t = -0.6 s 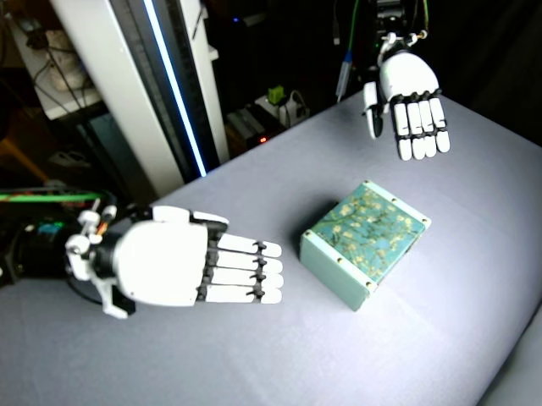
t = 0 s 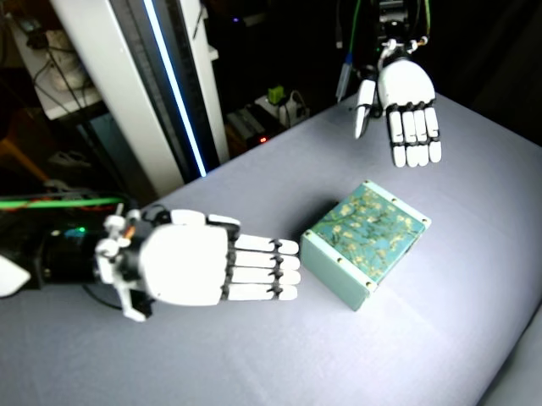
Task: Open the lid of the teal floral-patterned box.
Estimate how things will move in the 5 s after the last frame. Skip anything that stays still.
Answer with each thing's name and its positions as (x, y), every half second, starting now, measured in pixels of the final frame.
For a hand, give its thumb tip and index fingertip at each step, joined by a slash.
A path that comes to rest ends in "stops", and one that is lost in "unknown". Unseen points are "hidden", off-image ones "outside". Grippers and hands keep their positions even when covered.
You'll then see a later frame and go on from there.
teal floral-patterned box: (363, 243) (363, 243) (363, 243) (365, 243) (367, 243) (370, 243) (373, 241) (377, 239) (381, 237) (384, 237) (387, 238)
left robot hand: (239, 224)/(297, 248) (245, 225)/(304, 251) (251, 226)/(311, 253) (256, 225)/(315, 255) (259, 222)/(318, 255) (263, 219)/(321, 255) (267, 214)/(326, 251) (273, 204)/(336, 248) (279, 197)/(347, 245) (288, 197)/(359, 248) (300, 206)/(373, 259)
right robot hand: (357, 138)/(400, 166) (354, 147)/(393, 178) (350, 156)/(386, 190) (350, 159)/(386, 194) (353, 158)/(390, 193) (356, 157)/(394, 191) (361, 156)/(403, 188) (360, 152)/(417, 181) (365, 152)/(430, 176) (378, 159)/(443, 177) (389, 166)/(456, 185)

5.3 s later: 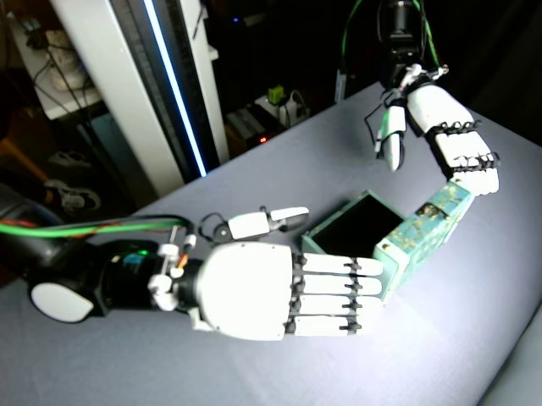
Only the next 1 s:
left robot hand: (308, 213)/(382, 267) (313, 223)/(385, 282) (318, 234)/(389, 298)
right robot hand: (394, 170)/(462, 189) (404, 162)/(478, 179) (414, 154)/(494, 170)

